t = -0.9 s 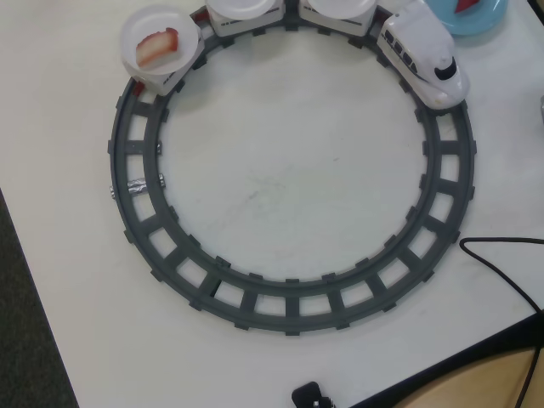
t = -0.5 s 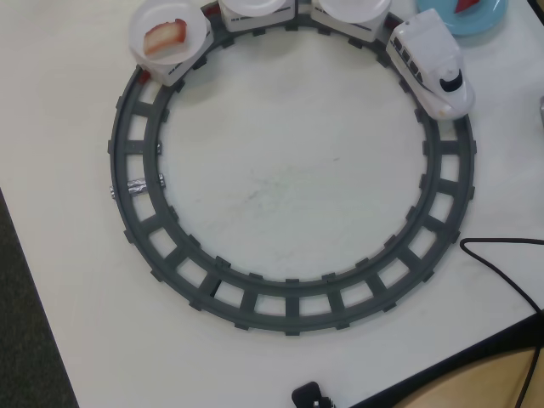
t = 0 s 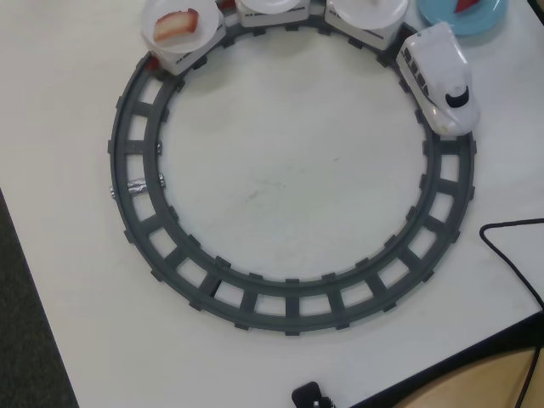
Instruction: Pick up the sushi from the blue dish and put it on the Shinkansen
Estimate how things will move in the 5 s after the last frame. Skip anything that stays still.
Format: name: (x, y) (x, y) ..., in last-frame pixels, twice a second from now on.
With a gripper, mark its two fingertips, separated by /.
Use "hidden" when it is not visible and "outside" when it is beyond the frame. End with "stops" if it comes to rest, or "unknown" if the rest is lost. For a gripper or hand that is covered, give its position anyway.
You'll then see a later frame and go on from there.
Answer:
red tuna sushi: (467, 3) (467, 3) (464, 3) hidden hidden hidden hidden (452, 4) (441, 21) (435, 31) (433, 39)
white toy Shinkansen train: (321, 38) (338, 42) (355, 47) (372, 55) (387, 64) (401, 74) (408, 83) (413, 92) (417, 102) (420, 113) (423, 124)
yellow sushi: hidden (391, 1) (400, 3) (413, 10) (426, 19) (438, 31) (449, 45) (459, 60) (467, 76) (473, 93) (477, 110)
red and white sushi: (176, 25) (189, 14) (203, 5) hidden hidden hidden hidden hidden hidden hidden hidden
robot gripper: outside outside (455, 3)/(470, 8) outside outside outside outside (451, 12)/(455, 0) (440, 29)/(444, 13) (433, 39)/(437, 22) (430, 45)/(434, 28)

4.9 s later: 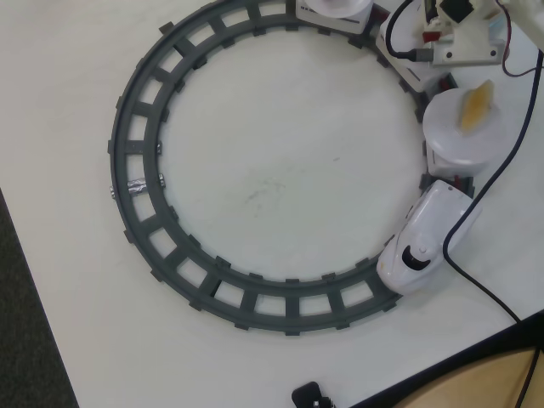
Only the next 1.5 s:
red tuna sushi: (432, 37) (440, 50) (448, 63) (455, 74)
white toy Shinkansen train: (422, 122) (423, 132) (424, 142) (424, 150)
yellow sushi: (477, 106) (478, 125) (479, 144) (479, 159)

